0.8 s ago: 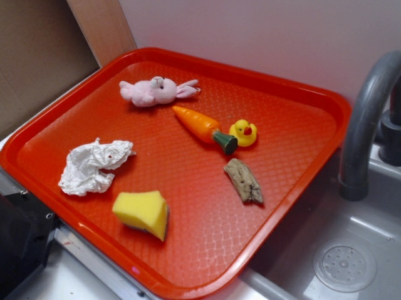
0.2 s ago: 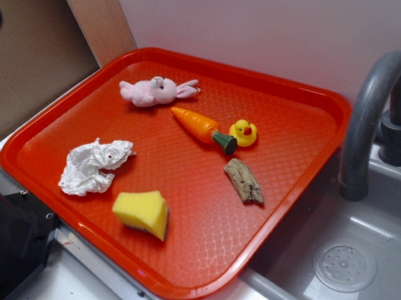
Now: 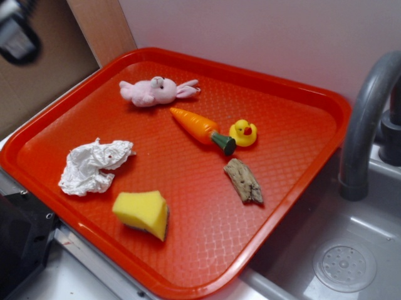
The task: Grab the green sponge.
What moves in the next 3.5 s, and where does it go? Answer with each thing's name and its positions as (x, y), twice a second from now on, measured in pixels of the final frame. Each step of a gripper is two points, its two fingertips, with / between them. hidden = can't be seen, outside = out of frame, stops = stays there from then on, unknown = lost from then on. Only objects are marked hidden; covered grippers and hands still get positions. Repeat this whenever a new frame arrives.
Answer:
yellow sponge with dark scouring pad: (143, 214) (143, 214) (143, 214) (143, 214) (143, 214) (131, 157) (119, 99) (110, 54)
robot's right gripper: (26, 22)/(36, 52) (124, 111)/(98, 172) (115, 145)/(89, 197) (153, 172)/(133, 221) (160, 190)/(136, 237) (163, 205)/(150, 242) (142, 143)/(147, 165) (96, 33)/(120, 42)

